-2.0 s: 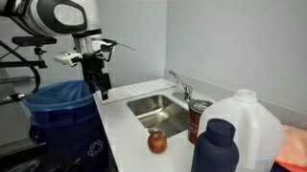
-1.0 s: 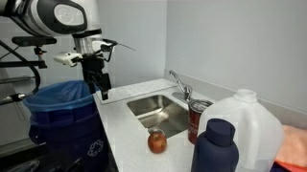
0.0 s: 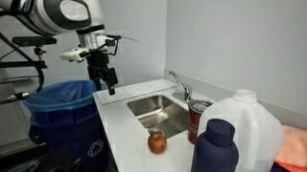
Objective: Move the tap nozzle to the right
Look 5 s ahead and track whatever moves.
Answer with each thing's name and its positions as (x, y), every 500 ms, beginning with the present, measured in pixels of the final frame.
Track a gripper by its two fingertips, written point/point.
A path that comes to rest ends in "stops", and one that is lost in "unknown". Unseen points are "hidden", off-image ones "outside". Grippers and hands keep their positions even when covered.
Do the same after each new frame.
gripper: (112, 94)/(100, 90) (118, 90)/(106, 86) (124, 85)/(111, 83) (144, 69)/(131, 69) (157, 64)/(144, 65) (157, 64)/(145, 64) (169, 63)/(157, 64) (177, 65)/(165, 66) (176, 67)/(165, 64) (176, 70)/(165, 67) (177, 75)/(167, 71)

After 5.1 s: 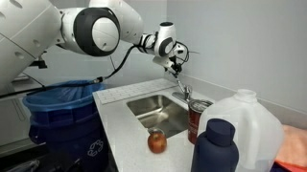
chrome tap nozzle: (178, 81) (174, 81) (171, 83) (170, 84) (170, 86) (171, 87) stops
gripper: (177, 75)/(167, 71) (171, 76)/(162, 71) (164, 78)/(156, 73) (157, 80)/(149, 75) (157, 84)/(149, 79) (162, 88)/(154, 84) (161, 87)/(153, 83) (157, 75)/(149, 72) (159, 67)/(150, 67) (162, 65)/(152, 67) (164, 64)/(154, 67)

